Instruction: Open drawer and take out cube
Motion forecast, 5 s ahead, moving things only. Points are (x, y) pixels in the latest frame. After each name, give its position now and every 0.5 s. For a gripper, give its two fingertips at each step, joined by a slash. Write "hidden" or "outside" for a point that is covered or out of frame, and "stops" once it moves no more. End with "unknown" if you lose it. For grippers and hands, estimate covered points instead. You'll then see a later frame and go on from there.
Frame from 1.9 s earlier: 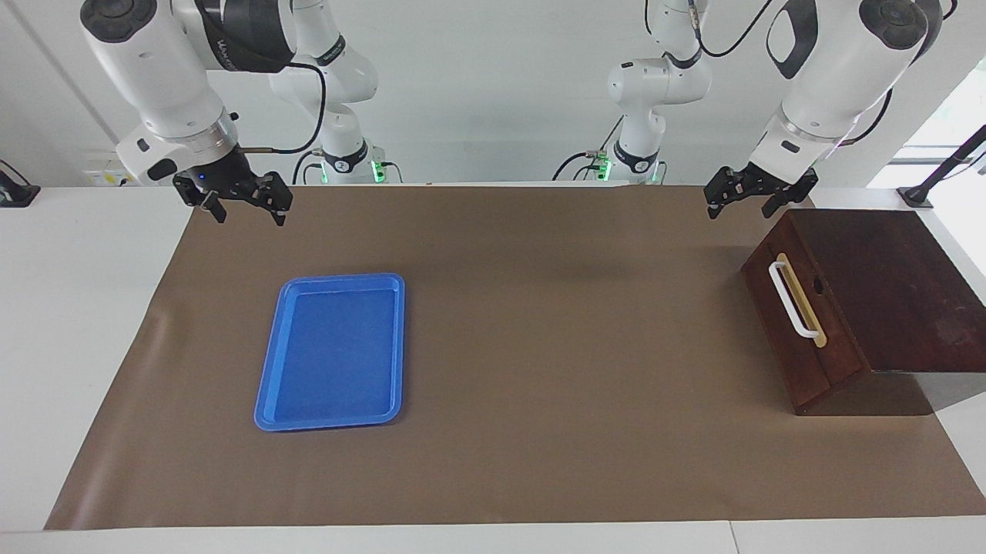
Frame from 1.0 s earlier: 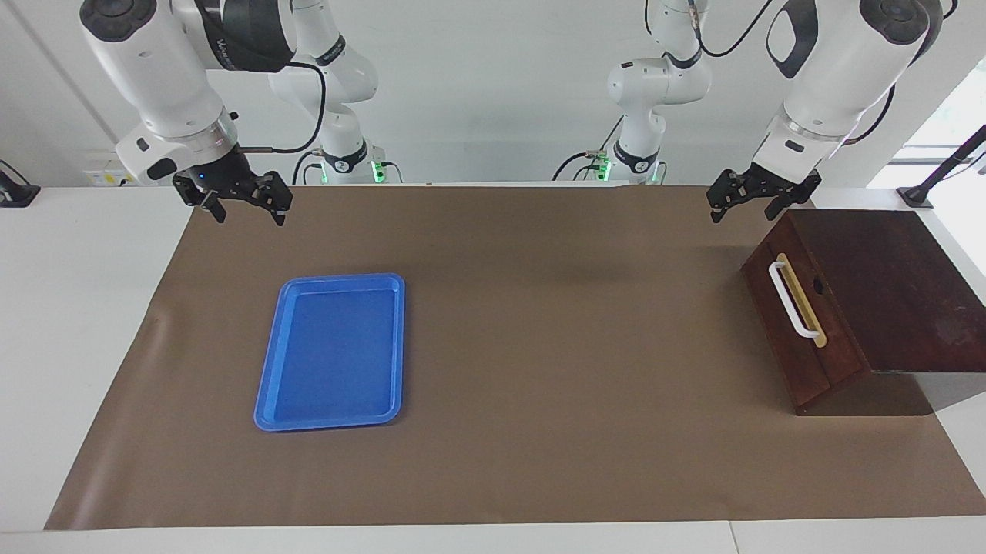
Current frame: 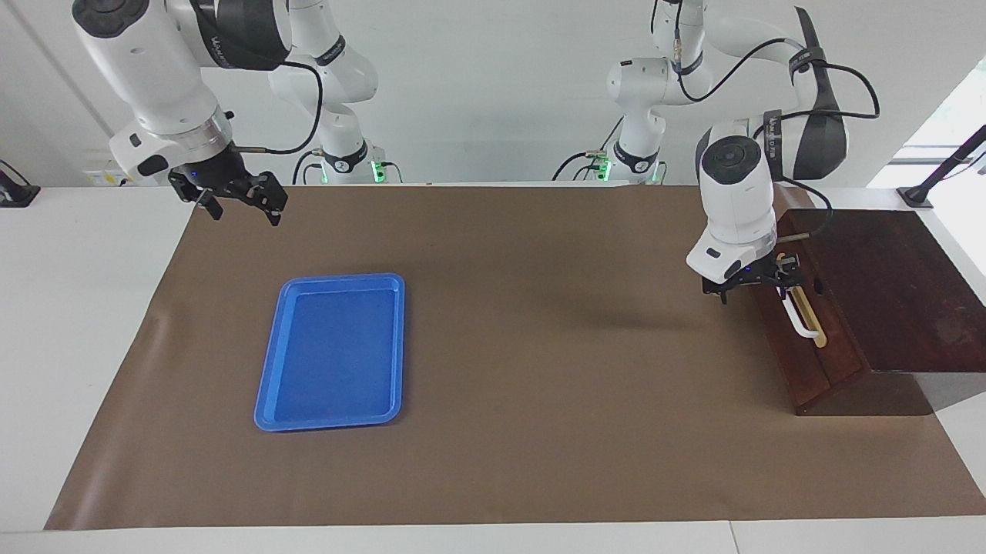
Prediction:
yellow cube: hidden hidden hidden (800, 301) (766, 303) (764, 303) (764, 303) (764, 296) (755, 289) stops
wooden drawer with white handle: (841, 308) (841, 308) (836, 308) (807, 308) (778, 308) stops
robot's left gripper: (729, 302)/(783, 297) (752, 310)/(804, 304) (742, 314)/(791, 308) (672, 325)/(718, 315) (667, 326)/(712, 316) (704, 299)/(746, 277) (780, 323)/(785, 283) (795, 321)/(785, 282) (783, 323)/(771, 285) (761, 323)/(765, 287) (752, 317)/(765, 283)
robot's right gripper: (221, 216)/(274, 221) (222, 215)/(275, 222) (226, 214)/(277, 223) (261, 222)/(300, 241) (336, 252)/(349, 290) (387, 252)/(389, 296) (407, 249)/(411, 291) (415, 249)/(421, 290) stops

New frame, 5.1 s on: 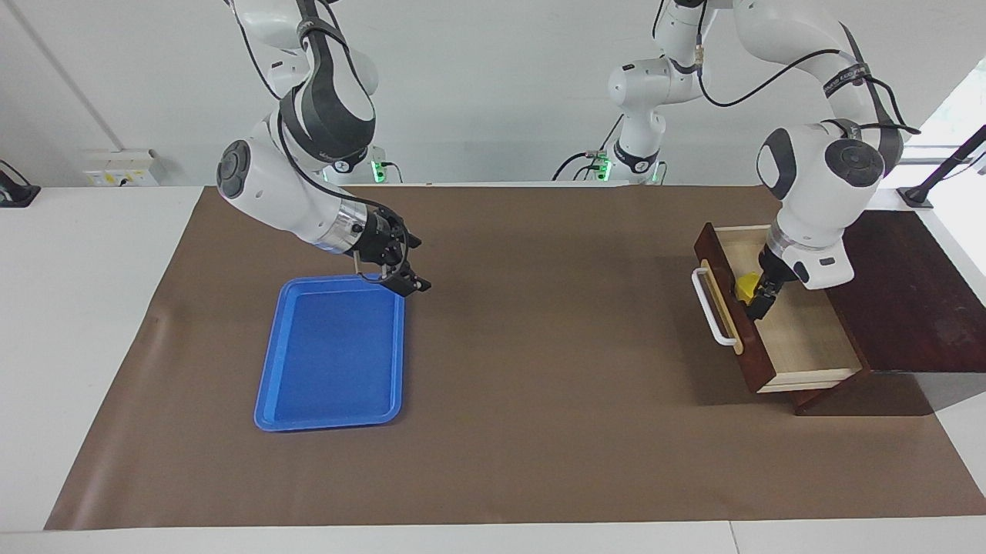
yellow cube: (750, 289) (750, 288) (750, 288) (740, 286) (679, 282) (621, 284) (564, 277) (558, 277) (561, 279) (558, 278) (553, 277)
robot's left gripper: (751, 316)/(766, 283) (752, 309)/(765, 287) (757, 305)/(769, 284) (756, 298)/(759, 274) (693, 294)/(689, 267) (619, 297)/(610, 272) (575, 286)/(569, 263) (568, 286)/(563, 264) (570, 287)/(564, 264) (563, 285)/(557, 263) (561, 286)/(556, 264)
robot's right gripper: (418, 247)/(426, 287) (417, 248)/(425, 287) (415, 248)/(423, 288) (415, 248)/(423, 288) (416, 248)/(425, 287) (418, 247)/(426, 287) (429, 243)/(441, 281) (451, 240)/(459, 280) (477, 244)/(478, 288) (508, 249)/(508, 294) (519, 248)/(519, 293)

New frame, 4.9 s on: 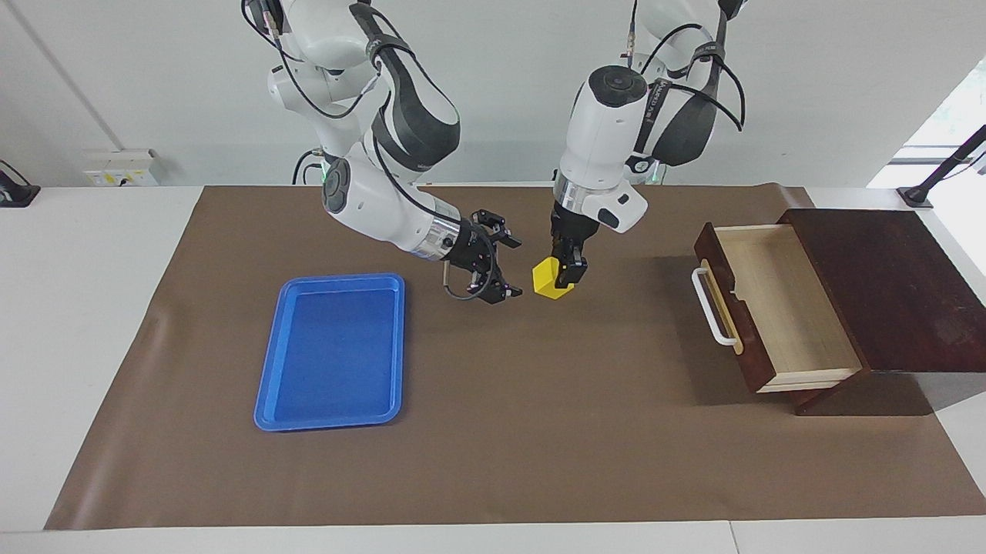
yellow cube: (553, 277) (551, 277) (549, 277) (547, 277) (549, 277) (549, 277) (549, 276) (547, 275) (540, 277) (482, 289) (396, 304)
robot's left gripper: (562, 287)/(556, 264) (559, 287)/(554, 265) (555, 286)/(551, 263) (556, 286)/(552, 263) (557, 286)/(552, 263) (557, 286)/(552, 263) (557, 285)/(552, 262) (556, 285)/(551, 262) (569, 291)/(560, 259) (654, 312)/(637, 272) (712, 326)/(697, 288)
robot's right gripper: (518, 248)/(518, 293) (527, 246)/(528, 291) (532, 245)/(537, 287) (530, 251)/(535, 293) (532, 255)/(536, 296) (539, 257)/(543, 291) (540, 266)/(542, 290) (539, 266)/(541, 290) (534, 267)/(536, 291) (493, 275)/(496, 300) (374, 297)/(380, 319)

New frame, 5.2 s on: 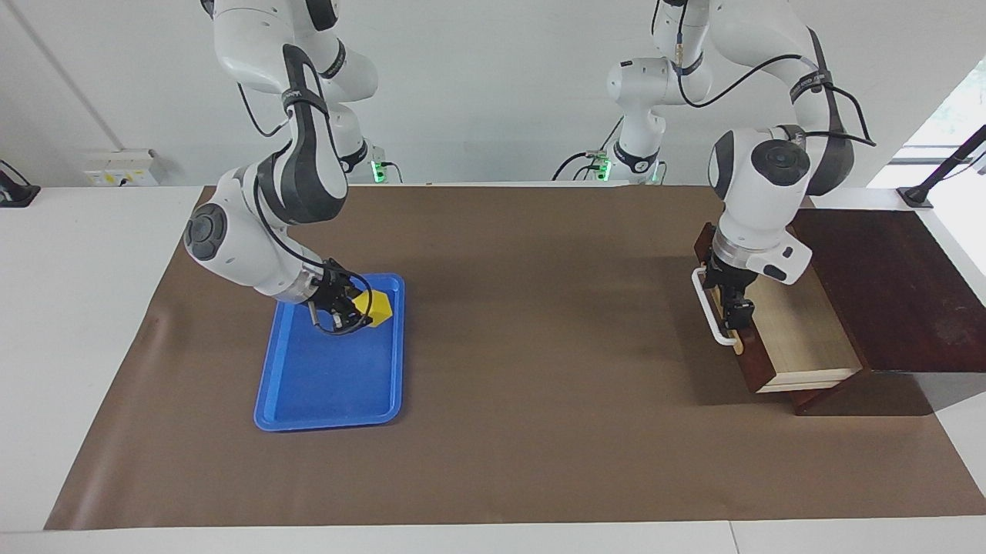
yellow cube: (373, 308) (330, 326) (333, 336) (343, 333) (336, 328) (321, 328) stops
wooden drawer with white handle: (776, 308) (809, 308) (833, 308) (841, 308) stops
robot's left gripper: (727, 328)/(710, 290) (778, 331)/(754, 294) (820, 326)/(794, 290) (820, 321)/(799, 284) (777, 282)/(790, 246) (746, 245)/(784, 224) (727, 224)/(772, 211) (722, 220)/(769, 214) (734, 220)/(783, 218) stops
robot's right gripper: (362, 299)/(368, 322) (318, 319)/(325, 340) (328, 327)/(329, 350) (337, 321)/(336, 344) (326, 317)/(324, 340) (314, 317)/(312, 340) (315, 311)/(313, 343) (308, 283)/(304, 325) (277, 241)/(293, 274) (227, 229)/(273, 241) (236, 229)/(287, 233)

